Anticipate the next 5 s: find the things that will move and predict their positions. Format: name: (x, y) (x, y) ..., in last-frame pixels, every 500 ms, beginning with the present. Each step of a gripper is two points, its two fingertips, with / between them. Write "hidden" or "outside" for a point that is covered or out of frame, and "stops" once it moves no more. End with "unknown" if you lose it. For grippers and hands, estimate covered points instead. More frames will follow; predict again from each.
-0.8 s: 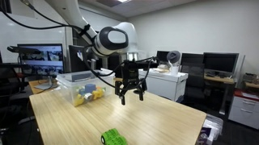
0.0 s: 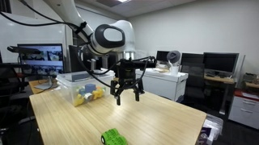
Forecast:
green toy car: (115, 139) (115, 139) (115, 139) (114, 139) (114, 140) (113, 133) (106, 98) (94, 90) (82, 81) (73, 76) (74, 88)
gripper: (137, 101)/(120, 105) (124, 113)/(103, 117) (113, 129)/(89, 135) (119, 129)/(97, 136) (117, 136)/(95, 143) (116, 139)/(101, 143) (111, 100)/(96, 100) (90, 64)/(77, 62) (74, 64)/(62, 64) (76, 70)/(63, 70) (81, 60)/(66, 59)

